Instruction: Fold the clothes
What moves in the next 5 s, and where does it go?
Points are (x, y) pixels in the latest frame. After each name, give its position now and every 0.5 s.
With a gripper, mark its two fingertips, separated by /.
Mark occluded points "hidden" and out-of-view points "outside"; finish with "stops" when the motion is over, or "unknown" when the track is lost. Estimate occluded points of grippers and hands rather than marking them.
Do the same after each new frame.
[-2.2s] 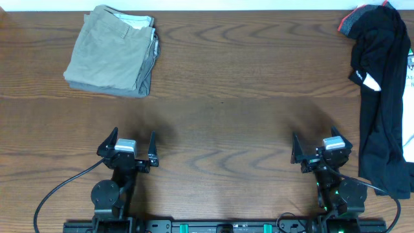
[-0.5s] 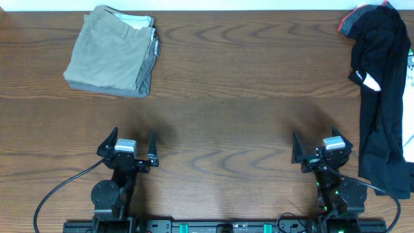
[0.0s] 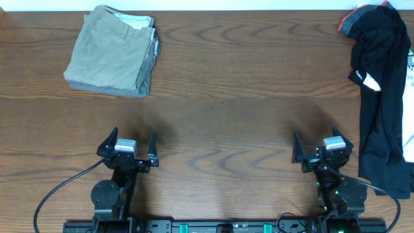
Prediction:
black leggings with red-trimmed waistband: (384, 84) (384, 84) (384, 84) (384, 84) (384, 84) (384, 84) (384, 84) (384, 83) (384, 82) (374, 80) (350, 76)
robot's left gripper: (120, 128)/(154, 132) (120, 128)/(154, 132) (117, 130)/(151, 132) (108, 117)/(145, 118) (104, 84)/(141, 84) (122, 81)/(155, 78) (131, 74)/(163, 72) (144, 69)/(176, 69) (152, 75)/(183, 76) (153, 74)/(183, 75) (140, 74)/(170, 72)
robot's right gripper: (296, 132)/(331, 127) (298, 131)/(334, 126) (302, 129)/(339, 125) (308, 124)/(347, 122) (316, 82)/(358, 77) (291, 65)/(323, 61) (310, 36)/(340, 36) (375, 47)/(404, 58) (383, 70)/(410, 83) (391, 88)/(391, 88) (365, 46)/(365, 46)

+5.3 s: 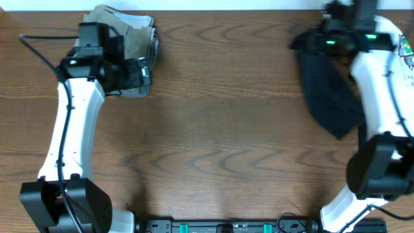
black leggings with red-trimmed waistband: (336, 74) (271, 65) (263, 64) (258, 63) (256, 63) (260, 64) (285, 71) stops
robot's left gripper: (120, 80)/(149, 74) (113, 86)/(143, 79) (123, 88)/(152, 83) (140, 89)/(169, 87) (147, 91)/(175, 90) (150, 91)/(179, 90) (213, 92)/(239, 104) (250, 101)/(274, 114) (255, 89)/(282, 95) (261, 97)/(276, 100) (264, 101)/(265, 101)
robot's right gripper: (299, 40)/(299, 40) (225, 36)/(227, 36) (235, 36)/(260, 37) (291, 37)/(316, 41) (286, 56)/(298, 58) (308, 60)/(308, 60) (343, 59)/(344, 59) (340, 62)/(340, 62) stops

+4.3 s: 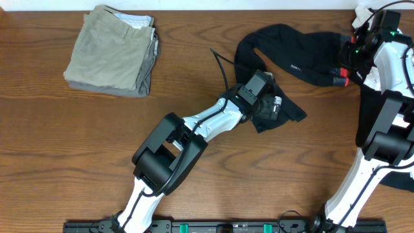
black leggings with red-trimmed waistband: (287, 71) (287, 71) (277, 69) (268, 67) (269, 65) (272, 64) (276, 59) (283, 60) (295, 73) (303, 83) (298, 78)
robot's left gripper: (254, 99)/(280, 105) (269, 96)/(270, 96) (225, 94)/(226, 94) (156, 48)/(157, 47) (163, 45)/(164, 44) (161, 45)/(161, 45) (136, 31)/(137, 31) (122, 30)/(122, 30) (100, 50)/(101, 50) (123, 47)/(124, 47) (147, 29)/(148, 29)
robot's right gripper: (339, 63)/(340, 63) (338, 63)/(338, 63) (338, 64)/(338, 64) (336, 66)/(336, 67) (336, 66)/(336, 66) (342, 44)/(342, 44) (361, 29)/(361, 29) (408, 26)/(409, 26) outside (406, 56)/(407, 56) (373, 47)/(374, 47)

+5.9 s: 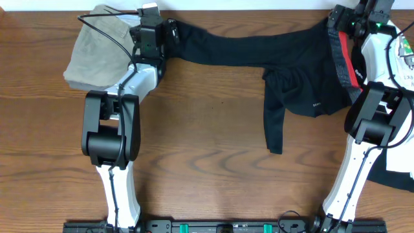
black leggings with red-trimmed waistband: (288, 69) (288, 69) (288, 69) (288, 69) (288, 69) (288, 69) (281, 71) (256, 75) (245, 77) (245, 77) (251, 81)
robot's left gripper: (140, 26)/(168, 21) (138, 30)/(169, 28) (195, 77)/(224, 87) (245, 112)/(267, 131) (271, 119)/(284, 129) (267, 134)/(268, 134) (197, 100)/(198, 100) (127, 95)/(128, 95) stops
robot's right gripper: (332, 13)/(357, 23) (347, 36)/(374, 50) (358, 39)/(390, 53) (357, 41)/(390, 54) (359, 42)/(392, 55) (360, 42)/(393, 54) (355, 53)/(387, 67) (340, 68)/(371, 81) (301, 91)/(328, 98) (300, 101)/(321, 106) (310, 115)/(310, 115)

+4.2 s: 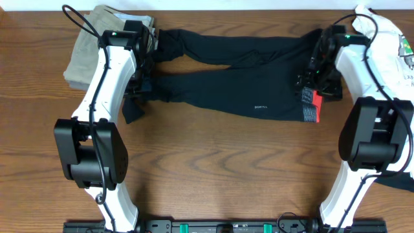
black leggings with red-trimmed waistband: (245, 77) (245, 78) (254, 83) (263, 89) (268, 92) (267, 93) (267, 94) (268, 96) (271, 98) stops
robot's left gripper: (128, 95)/(129, 95) (129, 95)/(129, 95) (128, 98)/(129, 98) (132, 109)/(133, 109) (128, 113)/(139, 112) (144, 118)/(155, 117) (147, 122)/(157, 122) (140, 121)/(155, 121) (135, 88)/(157, 88) (143, 59)/(167, 60) (171, 52)/(192, 64)
robot's right gripper: (297, 94)/(324, 100) (302, 110)/(315, 113) (325, 114)/(325, 114) (349, 118)/(349, 118) (350, 117)/(350, 117) (349, 116)/(350, 116) (349, 115)/(350, 116) (351, 118)/(351, 118) (363, 105)/(384, 116) (352, 85)/(373, 94) (336, 79)/(357, 86)

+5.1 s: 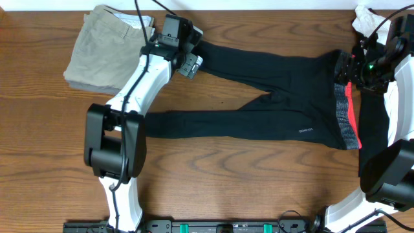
robot's left gripper: (172, 49)/(193, 63) (168, 46)/(188, 60) (172, 48)/(183, 56) (168, 51)/(178, 57) (168, 49)/(169, 49) (170, 43)/(183, 49) (171, 50)/(185, 54) (177, 53)/(179, 53) (166, 39)/(166, 39) (160, 38)/(177, 45) (167, 50)/(185, 57)

